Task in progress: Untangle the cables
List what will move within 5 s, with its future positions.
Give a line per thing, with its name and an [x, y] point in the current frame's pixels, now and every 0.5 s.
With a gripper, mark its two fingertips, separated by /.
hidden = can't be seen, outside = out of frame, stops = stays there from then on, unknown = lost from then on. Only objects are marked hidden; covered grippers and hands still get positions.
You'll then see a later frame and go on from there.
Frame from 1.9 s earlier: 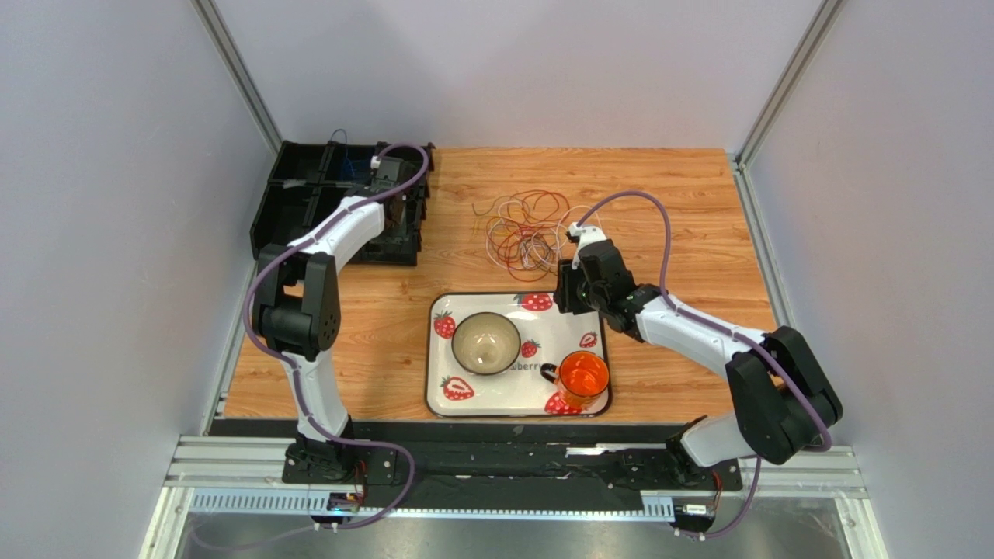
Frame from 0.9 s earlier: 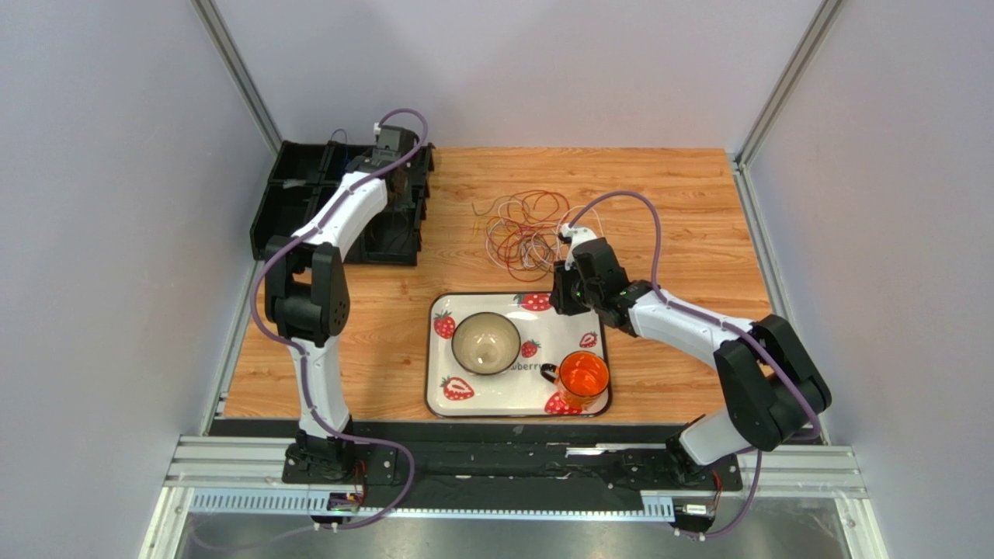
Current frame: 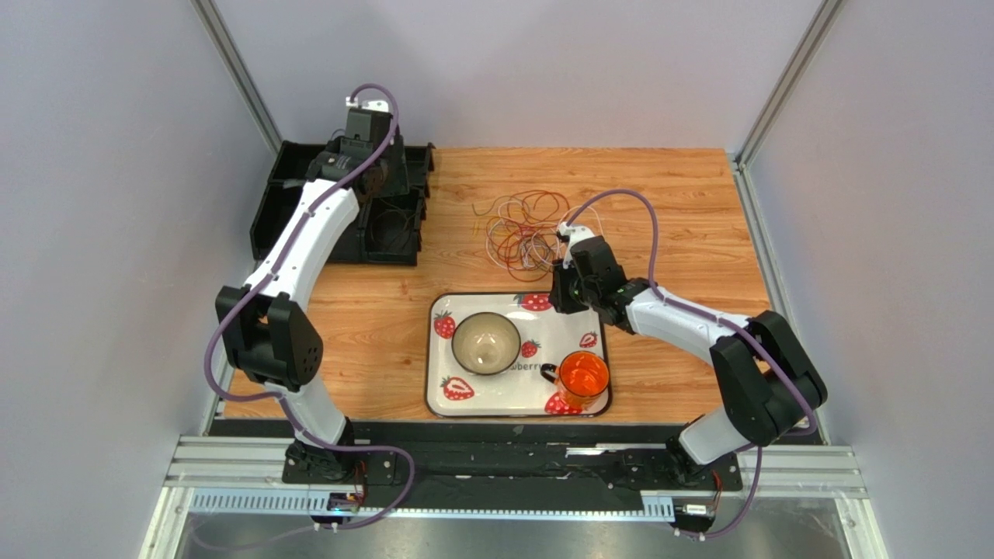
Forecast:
red cable: [523, 241] [523, 241] [523, 241] [523, 241] [523, 241] [523, 241] [523, 241] [523, 239] [524, 189] [514, 157] [491, 234]
robot's left gripper: [376, 188]/[401, 186] [458, 214]/[481, 217] [489, 205]/[508, 209] [485, 205]/[499, 207] [484, 220]/[494, 221] [485, 222]/[492, 223] [489, 225]/[490, 225] [495, 220]/[495, 220] [503, 122]/[503, 122] [481, 61]/[481, 61] [459, 212]/[459, 212]
robot's right gripper: [550, 299]/[555, 298] [554, 291]/[592, 291] [558, 298]/[597, 298] [558, 297]/[595, 296] stops

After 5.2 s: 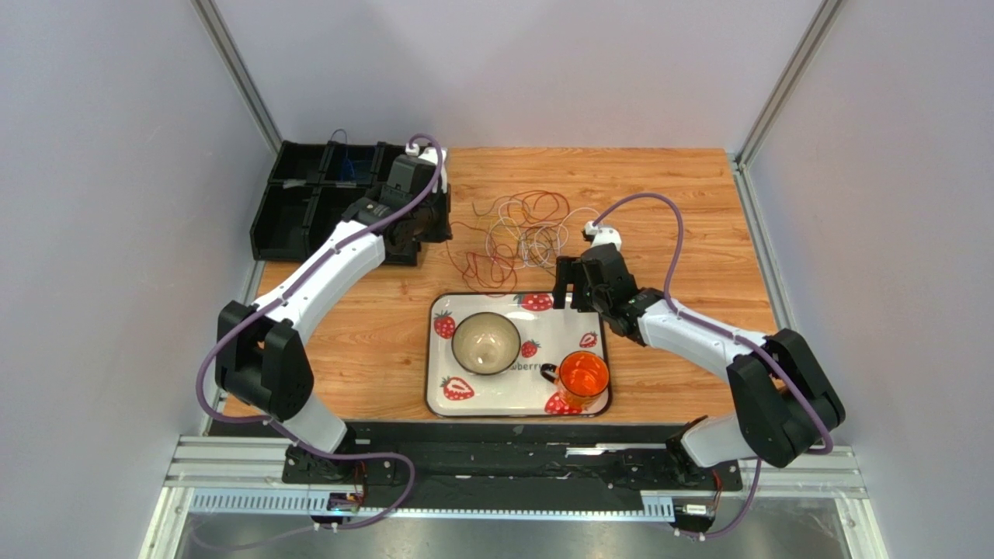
red cable: [483, 262] [480, 272] [475, 273] [475, 273] [475, 273] [475, 273] [475, 273] [467, 257] [446, 224] [392, 169] [345, 157]
robot's left gripper: [450, 231]/[450, 231] [442, 256]/[442, 256] [424, 251]/[450, 252] [454, 277]/[479, 278] [452, 279]/[478, 276] [459, 284]/[477, 281] [471, 280]/[471, 280] [471, 259]/[471, 259] [436, 210]/[436, 210] [377, 146]/[377, 146] [321, 118]/[321, 118]

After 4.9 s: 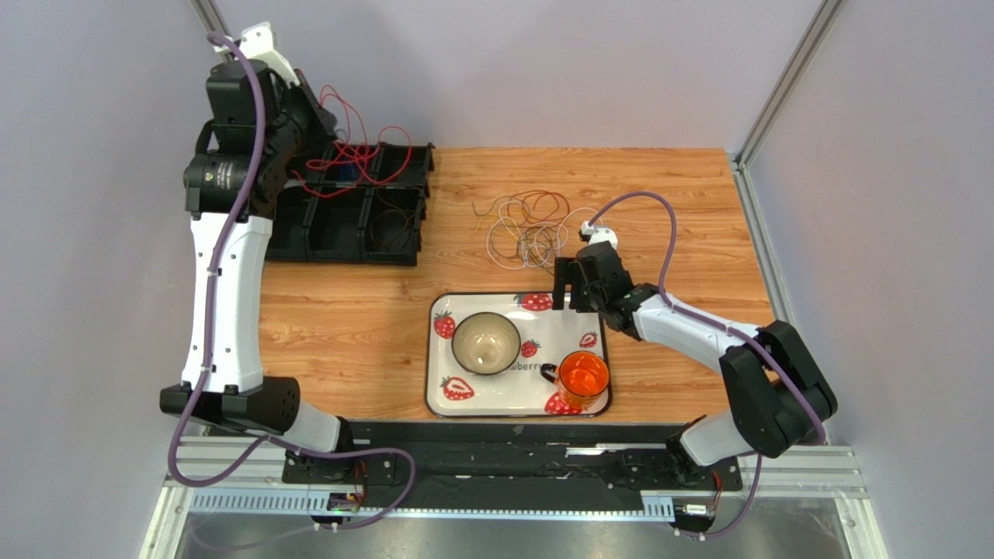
red cable: [348, 154] [332, 169] [327, 181] [337, 192] [345, 208] [342, 218] [338, 224] stops
robot's left gripper: [332, 118]/[332, 118] [300, 152]/[300, 152] [312, 161]/[312, 161] [320, 173]/[320, 173] [328, 196]/[328, 196] [333, 219]/[333, 219] [318, 204]/[333, 197] [336, 195]/[352, 192] [364, 192]/[390, 188] [433, 260]/[459, 262] [472, 249]/[493, 254]
robot's right gripper: [555, 295]/[590, 295] [555, 295]/[590, 295] [555, 296]/[590, 295] [555, 296]/[590, 295] [555, 296]/[590, 295] [555, 296]/[590, 295] [555, 296]/[590, 295] [555, 296]/[590, 295] [554, 295]/[590, 295] [556, 293]/[590, 293] [545, 267]/[579, 268]

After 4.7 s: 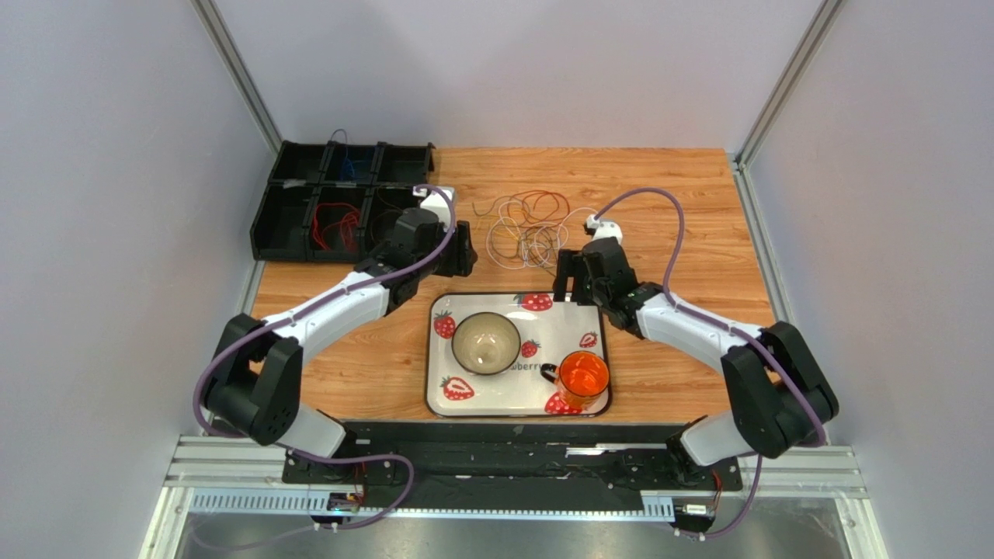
white cable: [556, 239] [559, 241] [562, 242] [564, 242] [564, 242] [563, 242] [557, 235] [547, 219] [537, 203] [529, 249] [520, 258]
robot's left gripper: [455, 253]/[477, 256] [508, 238]/[525, 244] [543, 243]/[554, 246] [534, 245]/[546, 247] [534, 250]/[546, 252] [541, 254]/[542, 254] [542, 247]/[542, 247] [548, 171]/[548, 171] [507, 131]/[507, 131] [496, 218]/[496, 218] [493, 229]/[493, 229]
robot's right gripper: [554, 286]/[588, 287] [580, 255]/[623, 263] [595, 276]/[637, 286] [592, 273]/[634, 284] [592, 274]/[633, 284] [590, 275]/[632, 285] [589, 274]/[631, 284] [589, 274]/[631, 283] [584, 273]/[625, 281] [563, 268]/[602, 272] [577, 259]/[615, 268]

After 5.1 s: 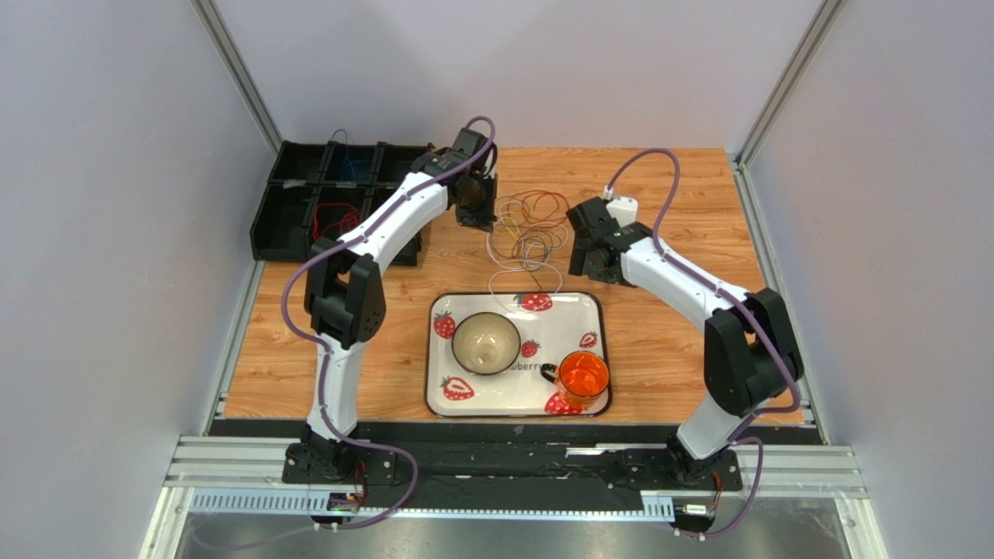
white cable: [517, 261] [506, 265] [506, 266] [506, 266] [510, 266] [522, 254] [525, 249] [523, 250] [521, 251] [479, 218] [408, 191]
robot's left gripper: [493, 230]/[493, 230] [501, 245]/[501, 245] [497, 248]/[497, 248] [497, 248]/[497, 248] [486, 246]/[508, 249] [482, 240]/[503, 243] [510, 235]/[529, 243] [526, 237]/[540, 244] [538, 237]/[538, 237] [493, 177]/[493, 177] [399, 114]/[399, 114]
robot's right gripper: [587, 271]/[624, 278] [555, 286]/[586, 293] [554, 285]/[567, 288] [557, 280]/[557, 280] [557, 278]/[557, 278] [544, 225]/[544, 225] [536, 215]/[536, 215] [540, 208]/[540, 208] [538, 213]/[544, 214] [570, 204]/[607, 215] [578, 280]/[612, 291]

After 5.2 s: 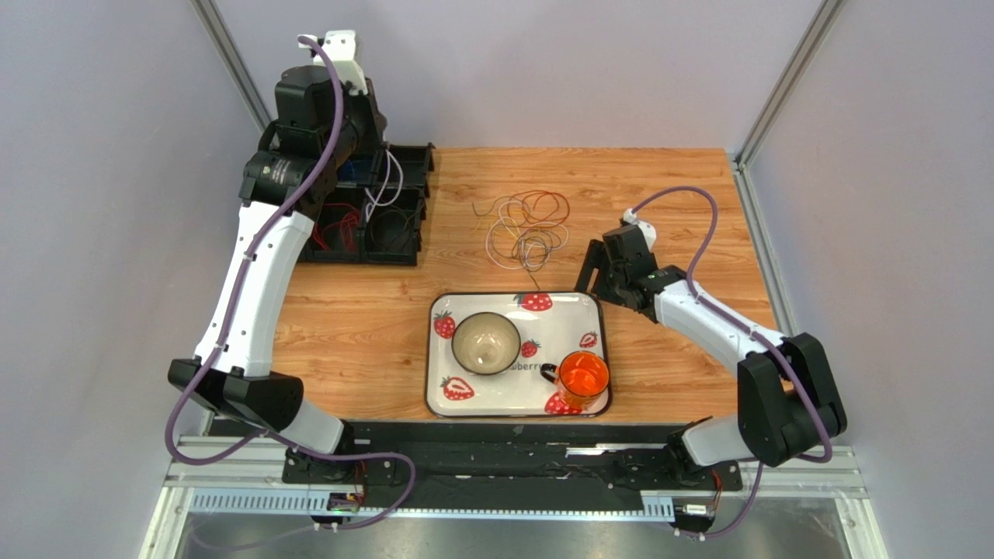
white cable: [382, 182] [373, 152] [400, 120] [404, 131] [402, 141] [402, 154] [398, 163] [403, 167] stops
robot's left gripper: [385, 120]/[385, 120] [380, 97]/[380, 97] [399, 76]/[399, 76] [408, 90]/[408, 90] [406, 98]/[406, 98] [397, 118]/[397, 118] [397, 137]/[397, 137] [409, 152]/[409, 152] [398, 159]/[418, 153] [388, 117]/[410, 111] [438, 203]/[458, 202]

